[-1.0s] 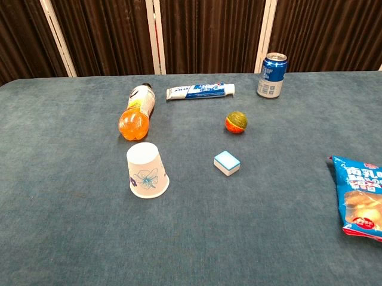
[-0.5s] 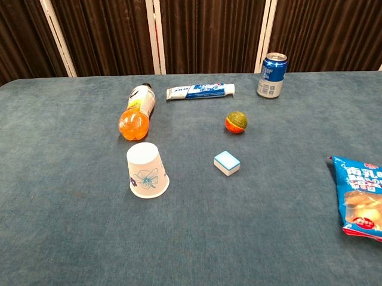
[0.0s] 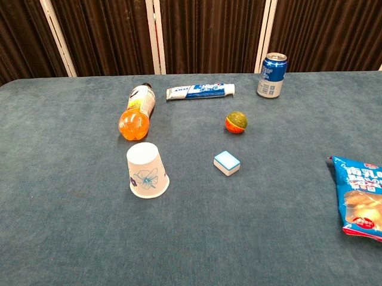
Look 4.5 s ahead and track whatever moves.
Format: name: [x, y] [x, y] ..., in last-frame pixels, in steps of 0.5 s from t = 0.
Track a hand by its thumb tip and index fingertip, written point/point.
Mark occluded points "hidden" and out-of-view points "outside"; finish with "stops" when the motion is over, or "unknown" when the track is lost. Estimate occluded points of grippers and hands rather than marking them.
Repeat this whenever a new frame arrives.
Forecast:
white paper cup with flower print: [147, 171] [147, 171] [147, 171] [146, 171] [153, 162] [178, 145] [213, 140] [223, 150] [224, 155] [224, 155]
five-fingered robot hand: outside [72, 146]/[117, 77] [130, 166]/[171, 117] [139, 173]/[173, 133] [148, 165]/[173, 130] [176, 148]/[198, 112] [215, 142]/[232, 110] [227, 151]/[244, 117] [224, 153]/[249, 103] [106, 123]/[135, 58]

